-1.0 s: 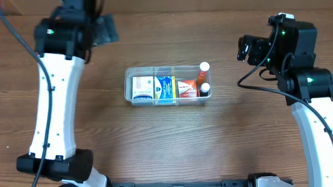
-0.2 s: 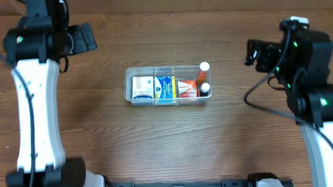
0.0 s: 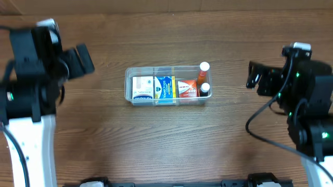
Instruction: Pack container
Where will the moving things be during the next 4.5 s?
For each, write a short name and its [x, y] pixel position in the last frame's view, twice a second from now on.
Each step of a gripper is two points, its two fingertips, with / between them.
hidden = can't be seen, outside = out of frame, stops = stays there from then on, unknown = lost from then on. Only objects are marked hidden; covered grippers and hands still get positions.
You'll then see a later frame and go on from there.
robot's left gripper: [53, 65]/[87, 55] [61, 126]/[95, 119] [68, 141]/[100, 134] [68, 142]/[100, 135] [68, 142]/[100, 135] [68, 142]/[100, 135] [68, 142]/[100, 135] [73, 118]/[104, 114] [80, 112]/[109, 109] [81, 112]/[109, 109]
robot's right gripper: [250, 66]/[282, 70] [249, 105]/[278, 110] [248, 108]/[278, 113] [246, 114]/[274, 117] [244, 101]/[274, 99] [236, 106]/[264, 103] stops

